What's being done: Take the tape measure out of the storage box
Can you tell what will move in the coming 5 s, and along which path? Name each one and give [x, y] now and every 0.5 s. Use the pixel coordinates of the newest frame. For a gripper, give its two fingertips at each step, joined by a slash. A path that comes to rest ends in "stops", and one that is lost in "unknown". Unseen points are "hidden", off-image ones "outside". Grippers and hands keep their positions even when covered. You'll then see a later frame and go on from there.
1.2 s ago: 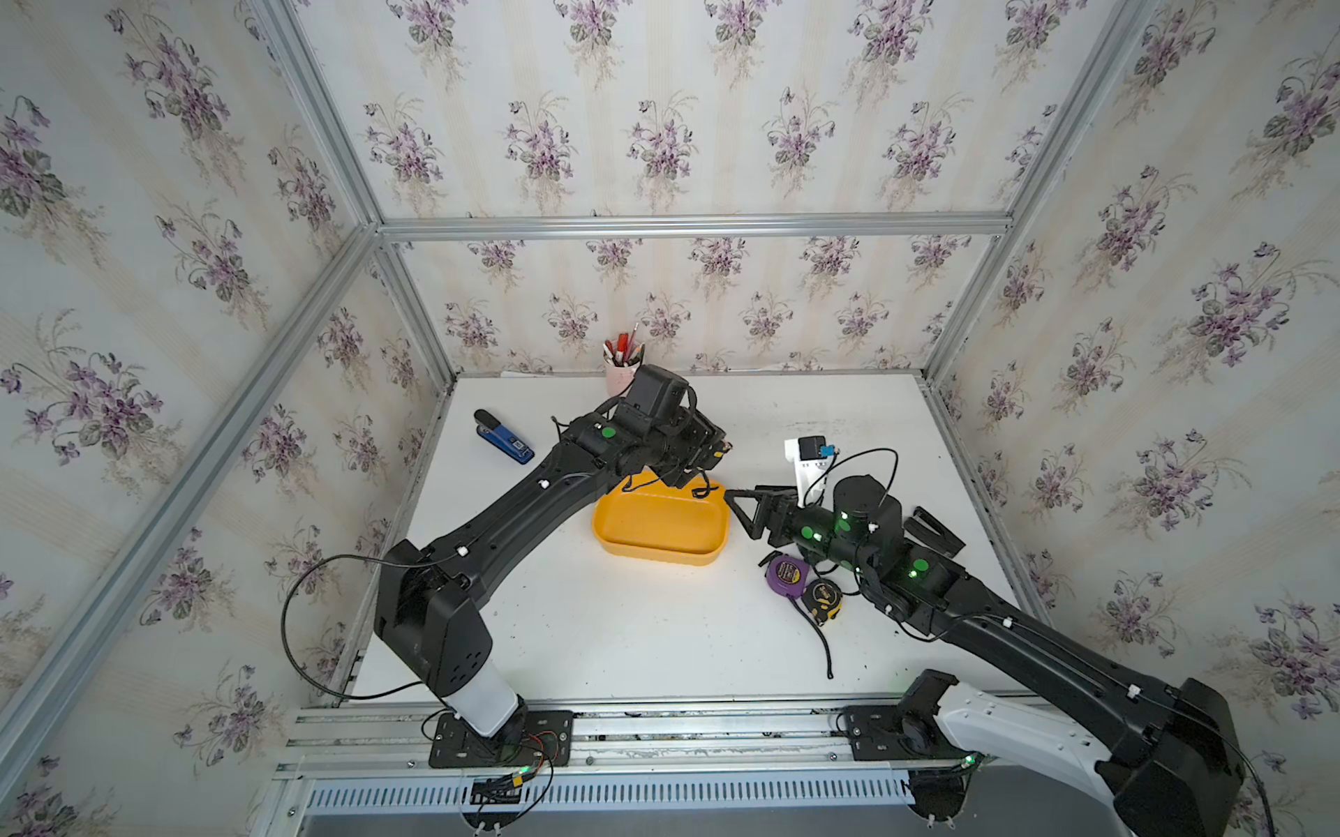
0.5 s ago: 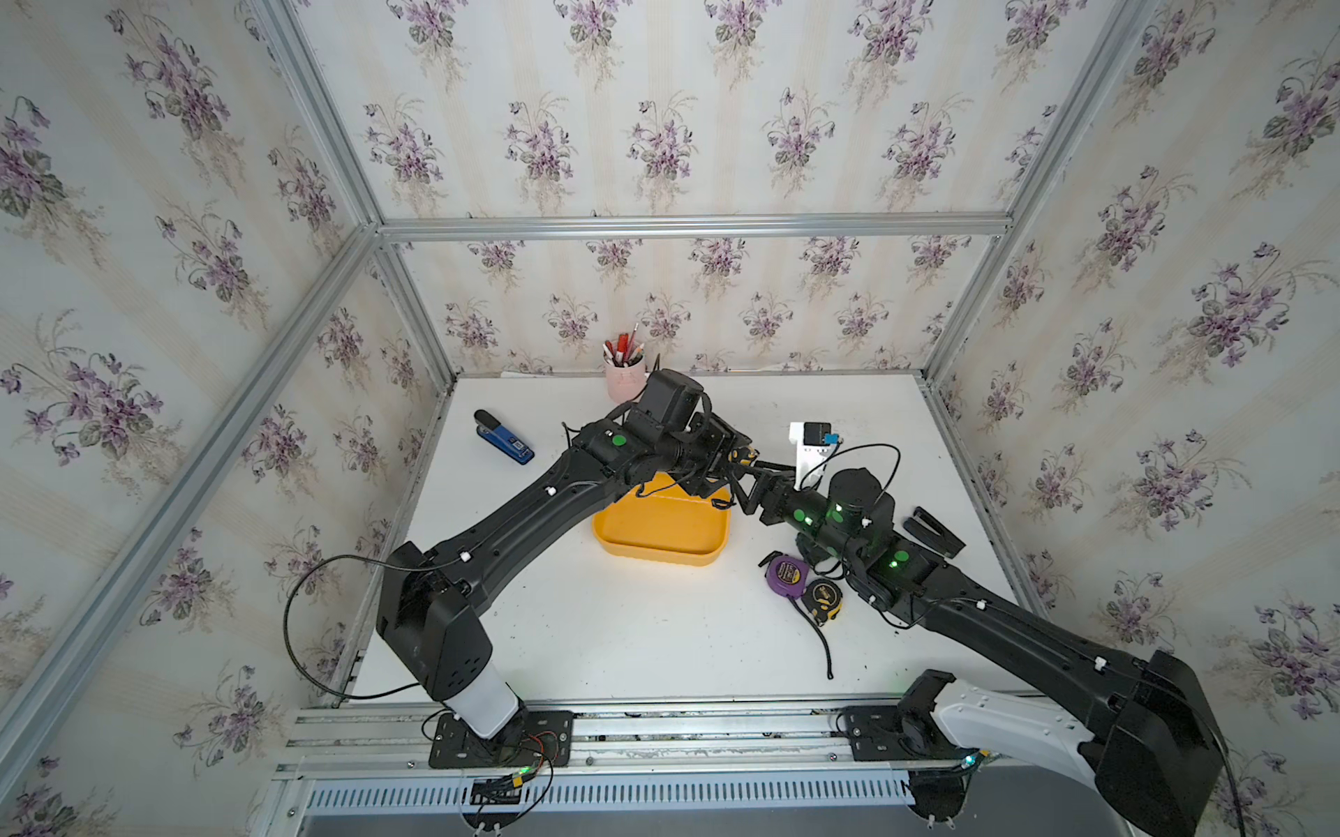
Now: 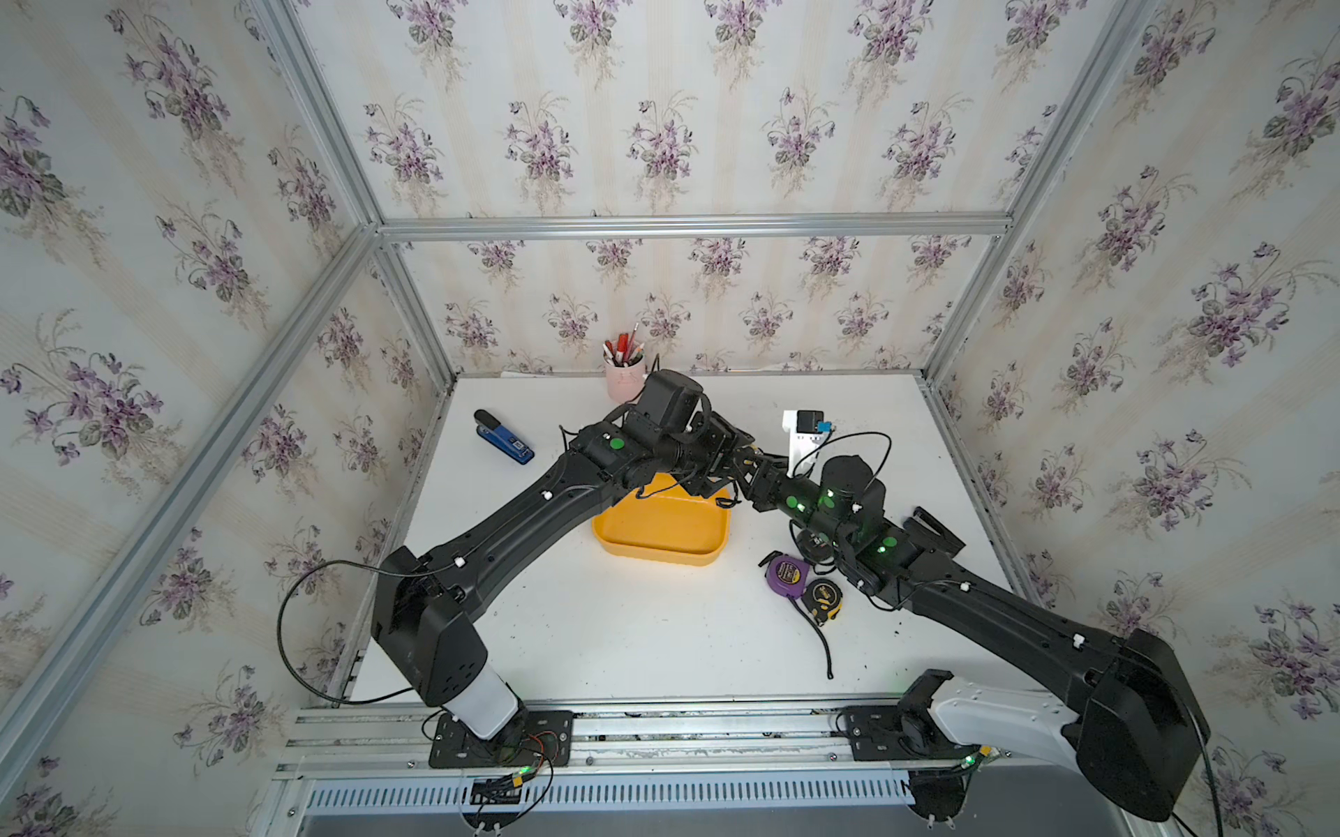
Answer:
black and yellow tape measure: [743, 458] [775, 475] [773, 566] [750, 588] stops
robot's left gripper: [733, 474]/[752, 440] [697, 460]/[727, 412] [636, 444]/[680, 409] [619, 453]/[666, 422] [603, 451]/[653, 422] [599, 453]/[650, 425] [587, 457]/[639, 431] [543, 454]/[603, 451] [493, 502]/[548, 501] [500, 496]/[552, 495] [507, 484]/[558, 486]
robot's right gripper: [728, 454]/[741, 453] [769, 473]/[783, 475] [769, 572]/[786, 574] [741, 586]/[756, 587] [734, 597]/[749, 597] [733, 597]/[759, 597] [743, 580]/[779, 579] [791, 464]/[840, 466] [854, 478]/[899, 486] [871, 476]/[911, 485] [857, 476]/[910, 484]

